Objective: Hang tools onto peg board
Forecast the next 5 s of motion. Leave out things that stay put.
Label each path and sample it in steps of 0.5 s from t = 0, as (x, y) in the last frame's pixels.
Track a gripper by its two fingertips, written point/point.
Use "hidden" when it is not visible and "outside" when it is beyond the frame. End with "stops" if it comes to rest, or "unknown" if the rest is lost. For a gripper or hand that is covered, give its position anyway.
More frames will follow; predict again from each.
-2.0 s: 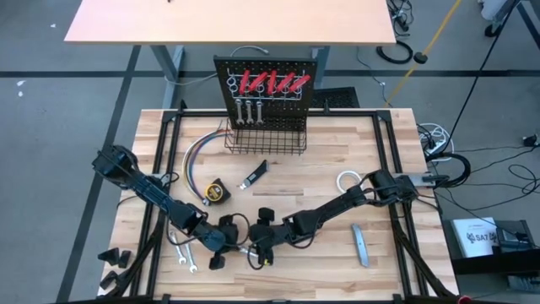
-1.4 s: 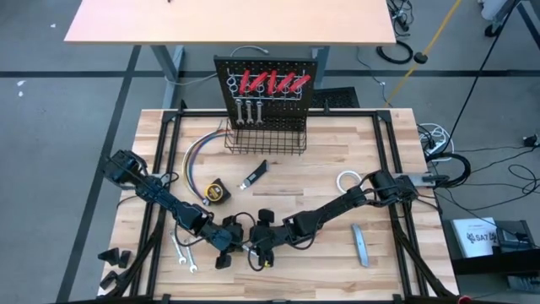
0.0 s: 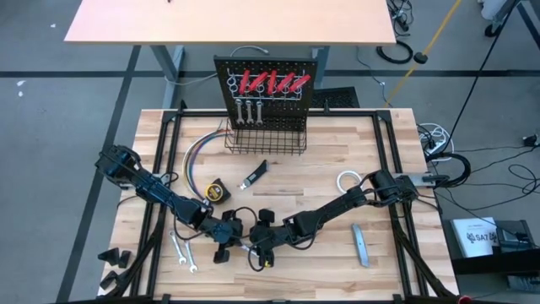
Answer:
silver combination wrench: (254, 253) (255, 252) (257, 246) hidden hidden hidden (288, 210) (290, 195) (293, 180) stops
robot's left gripper: (241, 245)/(241, 245) (242, 244)/(242, 245) (243, 240)/(244, 240) (244, 238)/(244, 238) (246, 235)/(246, 236) (239, 219)/(239, 222) (251, 204)/(251, 208) (273, 195)/(274, 199) (280, 186)/(282, 195) (284, 175)/(286, 184) (286, 177)/(288, 186)
robot's right gripper: (249, 247)/(250, 235) (249, 247)/(250, 235) (257, 243)/(259, 231) (265, 241)/(266, 232) (269, 238)/(269, 237) (277, 224)/(278, 223) (290, 203)/(291, 202) (295, 175)/(296, 174) (292, 181)/(293, 180) stops

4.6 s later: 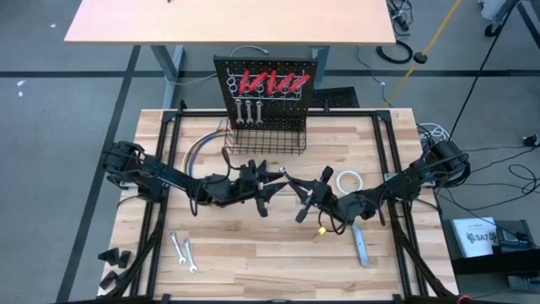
silver combination wrench: (290, 179) (289, 179) (289, 179) (286, 178) (283, 185) (281, 192) (280, 193) (278, 187) (274, 162) (269, 136) (268, 119)
robot's left gripper: (284, 174)/(287, 183) (287, 177)/(290, 185) (291, 170)/(295, 179) (293, 175)/(294, 176) (288, 176)/(288, 177) (287, 193)/(287, 194) (287, 193)/(287, 194) (286, 190)/(286, 193) (258, 174)/(259, 180) (244, 151)/(246, 156) (244, 149)/(245, 155)
robot's right gripper: (289, 181)/(290, 180) (289, 181)/(290, 179) (288, 182)/(289, 180) (288, 182)/(290, 179) (295, 189)/(299, 180) (282, 203)/(284, 193) (281, 201)/(283, 193) (282, 197)/(282, 196) (277, 172)/(278, 172) (270, 137)/(270, 137) (264, 131)/(264, 131)

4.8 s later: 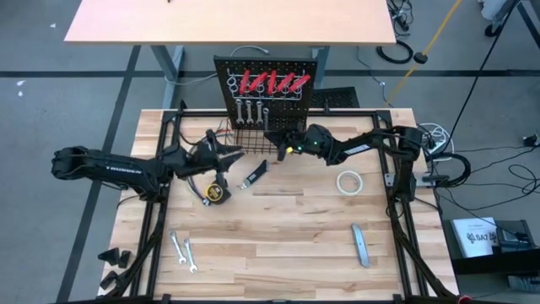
silver combination wrench: (267, 121) (269, 116) (270, 114) (272, 111) stops
robot's left gripper: (243, 146)/(245, 153) (244, 149)/(246, 155) (244, 149)/(246, 155) (244, 149)/(246, 155) (245, 153)/(246, 159) (244, 192)/(244, 198) (198, 237)/(199, 242) (186, 241)/(187, 247) (186, 236)/(187, 242) (184, 235)/(186, 240) (190, 235)/(192, 240)
robot's right gripper: (264, 133)/(264, 133) (266, 128)/(266, 127) (268, 126)/(268, 126) (269, 135)/(274, 129) (268, 144)/(273, 135) (281, 200)/(281, 188) (282, 214)/(282, 202) (283, 216)/(282, 204) (283, 216)/(282, 204) (283, 216)/(282, 204) (279, 234)/(275, 222)

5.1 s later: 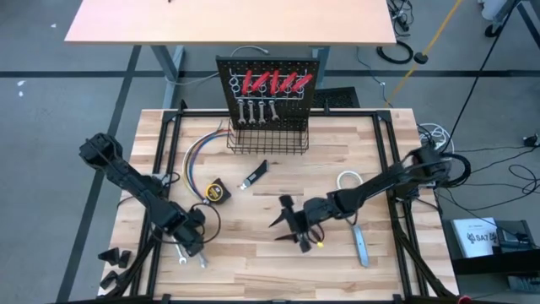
silver combination wrench: (199, 252) (213, 253) (220, 247) (221, 247) (222, 247) (222, 247) (224, 245) (226, 244) stops
robot's left gripper: (192, 235)/(194, 239) (209, 232)/(212, 235) (224, 228)/(226, 232) (218, 232)/(220, 237) (209, 231)/(210, 236) (210, 233)/(210, 238) (216, 237)/(216, 243) (216, 237)/(216, 243) (217, 238)/(217, 243) (220, 240)/(222, 243) (223, 242)/(225, 245)
robot's right gripper: (275, 239)/(270, 227) (247, 245)/(244, 233) (236, 251)/(232, 239) (236, 240)/(232, 229) (228, 231)/(228, 230) (226, 231)/(226, 231) (229, 230)/(229, 230) (228, 230)/(228, 230) (229, 227)/(229, 227) stops

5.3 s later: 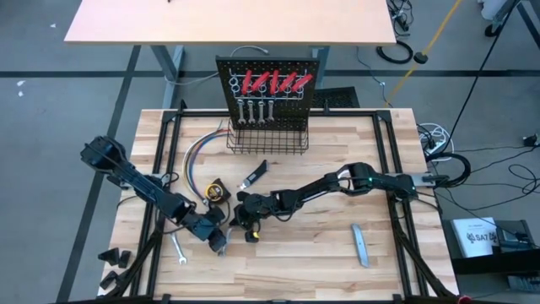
silver combination wrench: (226, 241) (228, 241) (229, 241) (229, 241) (224, 253) (224, 254) (224, 254) (224, 254) (224, 252) stops
robot's right gripper: (232, 224)/(232, 224) (232, 224)/(232, 224) (233, 222)/(233, 222) (238, 226)/(238, 226) (242, 235)/(242, 235) (238, 232)/(238, 232) (230, 235)/(230, 235) (231, 238)/(231, 238) (235, 235)/(235, 235) stops

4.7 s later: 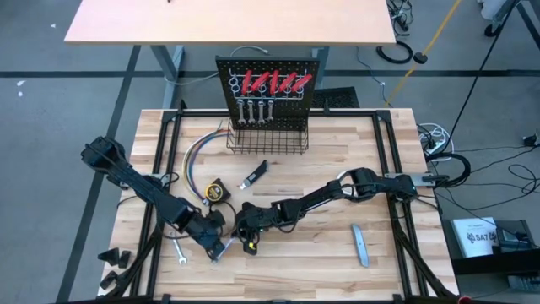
robot's left gripper: (217, 243)/(219, 246) (219, 239)/(222, 245) (219, 238)/(224, 248) (222, 237)/(227, 248) (223, 237)/(228, 248) (218, 238)/(224, 247) (216, 236)/(220, 242) stops

